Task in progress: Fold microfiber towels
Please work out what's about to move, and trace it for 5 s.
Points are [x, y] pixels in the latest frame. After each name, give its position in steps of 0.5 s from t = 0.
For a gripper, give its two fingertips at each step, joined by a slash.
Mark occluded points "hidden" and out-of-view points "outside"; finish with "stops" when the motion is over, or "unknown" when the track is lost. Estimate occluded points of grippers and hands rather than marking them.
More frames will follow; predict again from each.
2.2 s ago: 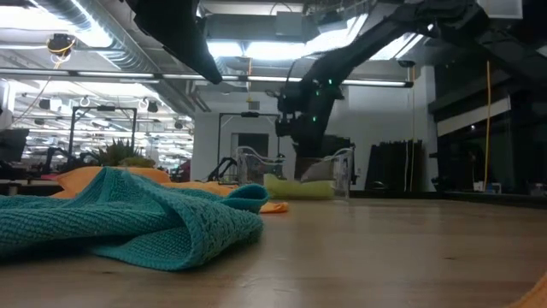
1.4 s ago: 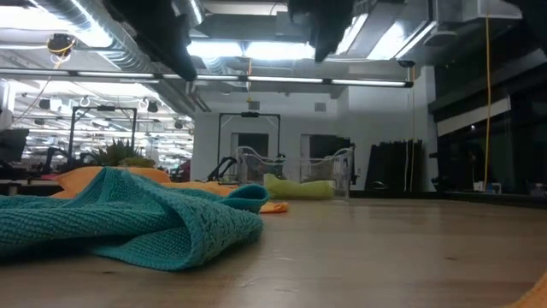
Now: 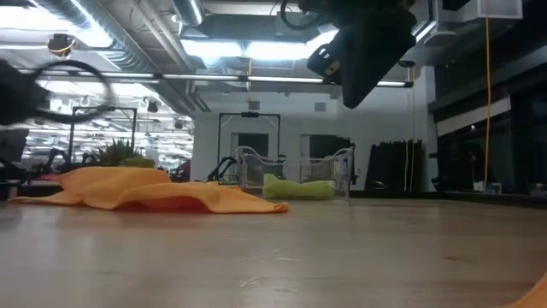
orange microfiber towel: [147, 192] [147, 192] [147, 192] [147, 192] [152, 194] [181, 198] [207, 201] [223, 202] [238, 203] [240, 203] [234, 204]
robot's left gripper: outside outside [45, 70]/[42, 66] [48, 68]/[45, 64] [53, 65]/[50, 59] [57, 86]/[57, 81] [81, 151]/[80, 155] [147, 156]/[146, 159] [118, 170]/[109, 177] [112, 206]/[100, 223] [96, 209]/[74, 217]
robot's right gripper: [349, 109]/[349, 110] [309, 86]/[308, 87] [274, 149]/[272, 148] [259, 204]/[257, 196] [287, 239]/[284, 234] [331, 243]/[330, 242] [421, 225]/[421, 225] [416, 228]/[415, 228] stops

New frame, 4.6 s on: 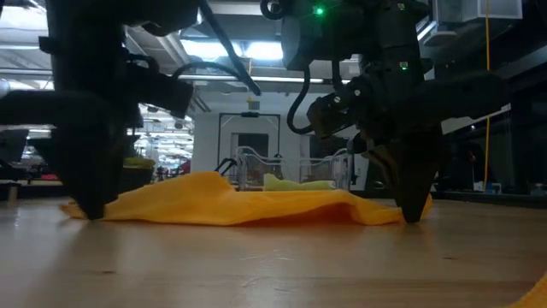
orange microfiber towel: [239, 204] [232, 204] [232, 204] [232, 204] [234, 204] [237, 204] [237, 151] [244, 105] [261, 68] [278, 120] [275, 178]
robot's left gripper: [104, 210]/[87, 225] [100, 200]/[79, 206] [93, 197]/[69, 203] [78, 206]/[45, 214] [70, 223]/[42, 233] [82, 211]/[81, 211] [130, 72]/[130, 72] outside outside outside [160, 136]/[160, 136]
robot's right gripper: [413, 228]/[411, 228] [412, 228]/[411, 227] [411, 228]/[410, 228] [412, 228]/[411, 228] [413, 228]/[411, 227] [406, 223]/[405, 223] [394, 133]/[394, 133] outside outside [381, 18]/[381, 18] [354, 127]/[354, 127]

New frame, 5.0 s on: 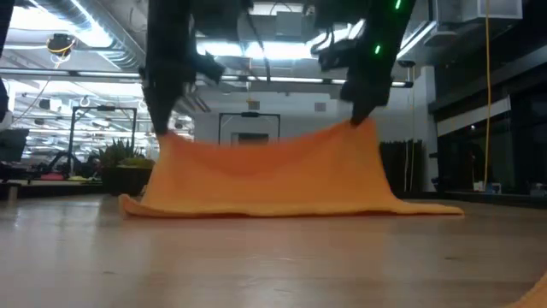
orange microfiber towel: [275, 178] [272, 187] [277, 196] [279, 201] [281, 201] [283, 202] [286, 203] stops
robot's left gripper: [160, 136]/[160, 136] [148, 160]/[148, 160] [148, 166]/[148, 166] [129, 196]/[129, 196] [127, 192]/[127, 192] [134, 196]/[134, 196] [136, 196]/[136, 196] [141, 161]/[141, 156] [97, 145]/[90, 145] [120, 111]/[115, 112] [152, 61]/[153, 57]
robot's right gripper: [354, 127]/[354, 127] [373, 167]/[373, 167] [409, 184]/[409, 184] [419, 187]/[419, 187] [427, 190]/[427, 190] [435, 191]/[435, 191] [444, 194]/[437, 188] [451, 186]/[441, 178] [461, 178]/[450, 171] [459, 178]/[448, 171] [451, 179]/[441, 172]

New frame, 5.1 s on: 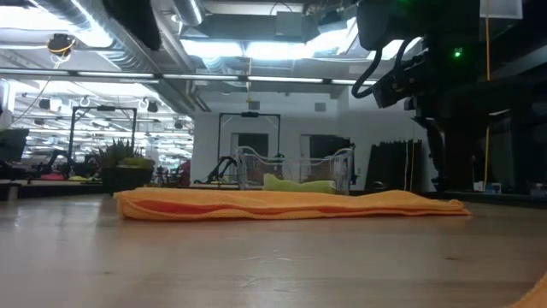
orange microfiber towel: [288, 204] [288, 204] [288, 204] [288, 204] [288, 204] [288, 205] [275, 213] [253, 225] [231, 238] stops
robot's left gripper: [157, 50]/[159, 46] [163, 27]/[166, 22] [160, 45]/[163, 41] [175, 86]/[176, 79] [181, 128]/[183, 121] [175, 137]/[176, 132] [176, 136]/[177, 130] [177, 136]/[177, 130] [177, 135]/[178, 129] [169, 118]/[164, 104] [185, 90]/[166, 61]
robot's right gripper: [451, 179]/[440, 172] [449, 179]/[439, 172] [414, 179]/[408, 175] [327, 134]/[330, 140] [301, 173]/[311, 176] [270, 195]/[290, 197] [227, 240]/[245, 234] [209, 243]/[204, 239] [230, 182]/[223, 188] [284, 157]/[277, 164] [343, 138]/[317, 153]

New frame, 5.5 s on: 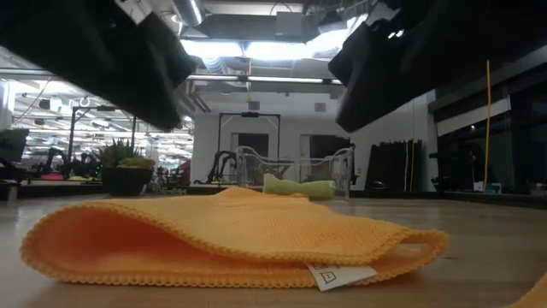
orange microfiber towel: [231, 238] [231, 238] [238, 239] [249, 237] [253, 231] [255, 228] [254, 210] [254, 180] [253, 149] [269, 163] [266, 183]
robot's left gripper: [164, 125]/[95, 90] [132, 119]/[27, 68] [114, 255]/outside [124, 291]/outside [149, 277]/[114, 296] [130, 288]/[129, 288] [137, 267]/[137, 267] [154, 212]/[154, 212] [176, 108]/[176, 108] [218, 122]/[218, 122] [214, 157]/[214, 157]
robot's right gripper: [411, 102]/[347, 137] [423, 209]/[338, 205] [461, 297]/[364, 259] [430, 293]/[368, 261] [397, 276]/[381, 267] [389, 272]/[387, 271] [380, 263]/[379, 262] [358, 205]/[357, 204] [335, 102]/[335, 101] [315, 120]/[315, 120] [313, 160]/[313, 160]

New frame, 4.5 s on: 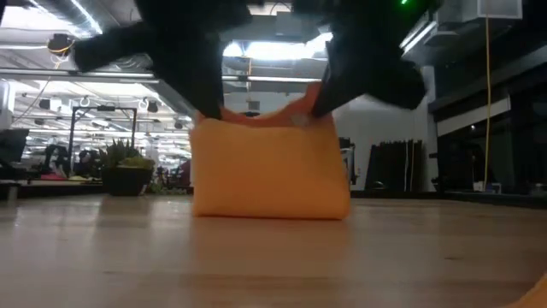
orange microfiber towel: [269, 163] [266, 183] [261, 185] [250, 192] [251, 196] [251, 198] [247, 202] [216, 206] [207, 206] stops
robot's left gripper: [218, 122]/[218, 122] [214, 157]/[214, 157] [208, 158]/[208, 158] [212, 161]/[208, 166] [216, 117]/[213, 128] [223, 134]/[229, 133] [236, 214]/[245, 215] [199, 190]/[201, 188] [171, 151]/[174, 151] [179, 178]/[184, 176] [168, 203]/[174, 204]
robot's right gripper: [315, 120]/[315, 120] [313, 160]/[313, 160] [301, 168]/[301, 168] [304, 177]/[304, 166] [308, 163]/[309, 156] [290, 158]/[294, 161] [285, 156]/[290, 159] [281, 153]/[285, 156] [258, 170]/[269, 178] [256, 177]/[267, 184] [258, 197]/[269, 201]

